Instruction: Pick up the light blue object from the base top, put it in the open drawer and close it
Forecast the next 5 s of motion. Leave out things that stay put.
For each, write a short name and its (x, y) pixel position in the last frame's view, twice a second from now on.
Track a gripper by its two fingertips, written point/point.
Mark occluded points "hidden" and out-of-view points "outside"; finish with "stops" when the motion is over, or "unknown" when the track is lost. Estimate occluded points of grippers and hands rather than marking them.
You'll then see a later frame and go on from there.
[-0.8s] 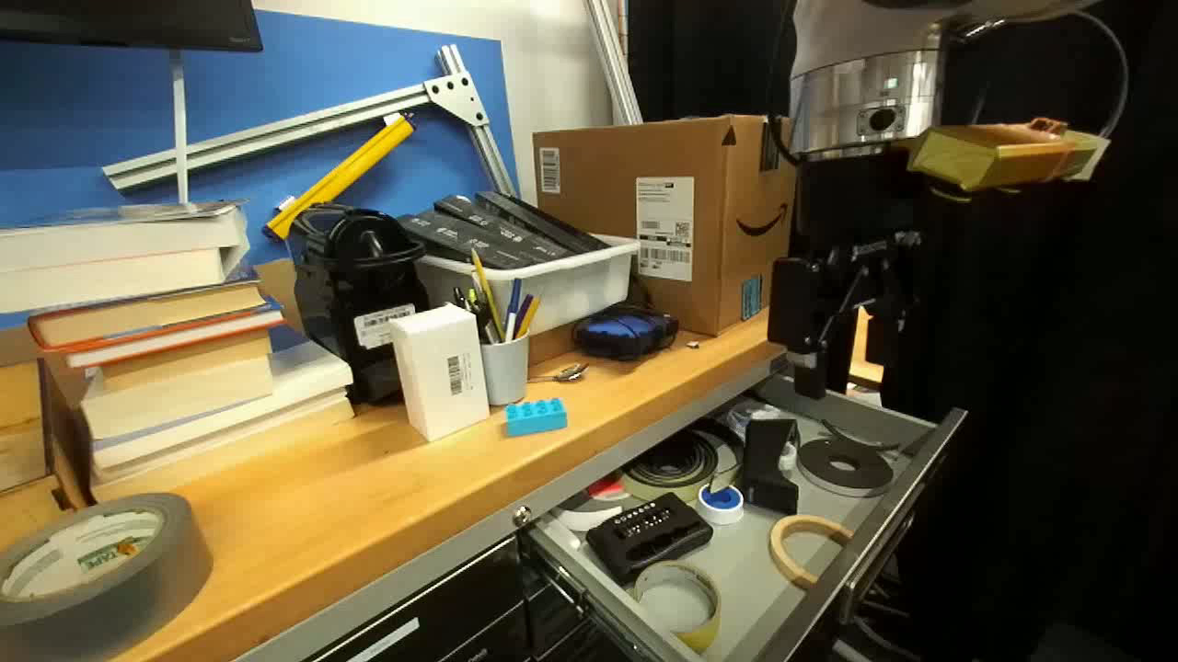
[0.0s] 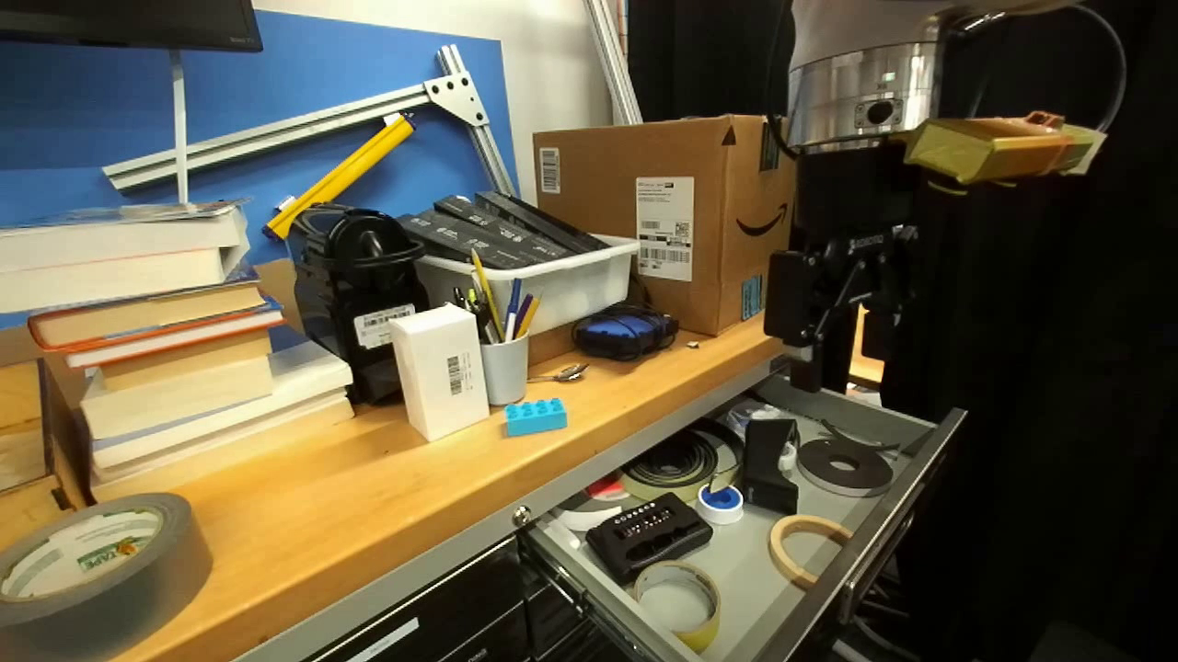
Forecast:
light blue toy brick: (536, 417) (536, 417) (536, 417) (536, 417) (536, 417) (556, 421) (619, 431) (681, 441) (725, 542) (742, 585) (737, 582)
gripper: (875, 356)/(810, 387) (744, 354)/(683, 382) (644, 366)/(586, 395) (596, 396)/(541, 424) (577, 411)/(522, 440) (541, 423)/(495, 450) (539, 423)/(522, 433) (677, 443)/(661, 453) (751, 518)/(725, 536) (849, 517)/(798, 557) (948, 557)/(904, 603)

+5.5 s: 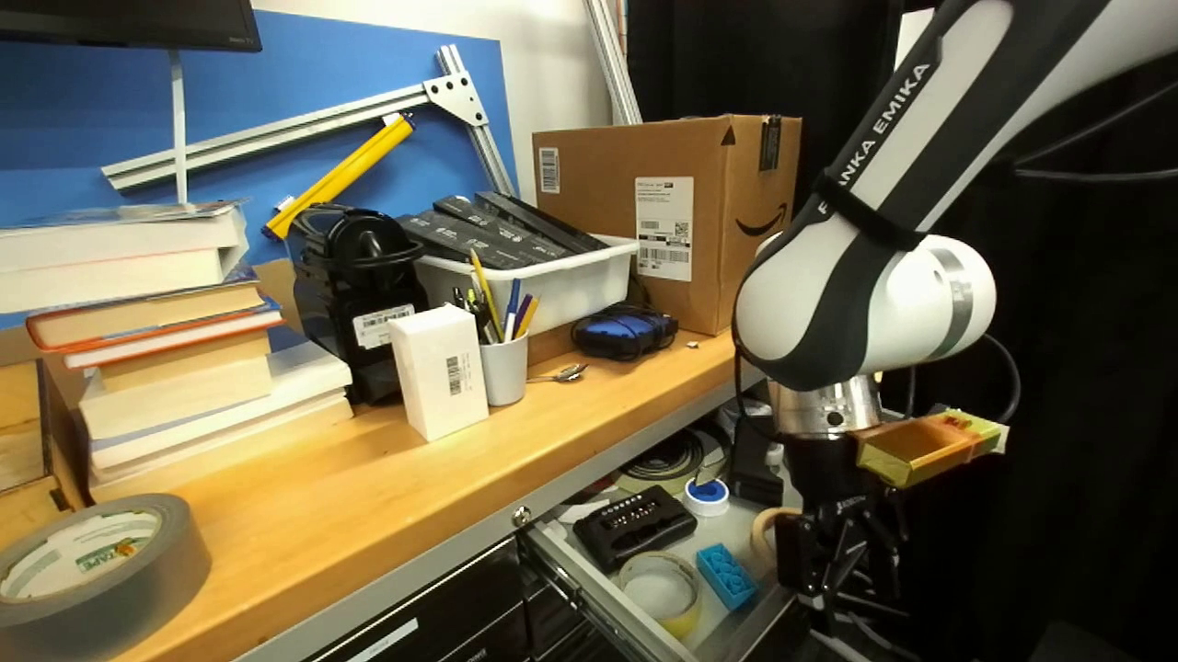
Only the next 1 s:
grey metal drawer with black front: (733, 519) (697, 512) (662, 506)
gripper: (887, 597)/(832, 635) (770, 547)/(705, 572) (690, 498)/(629, 525)

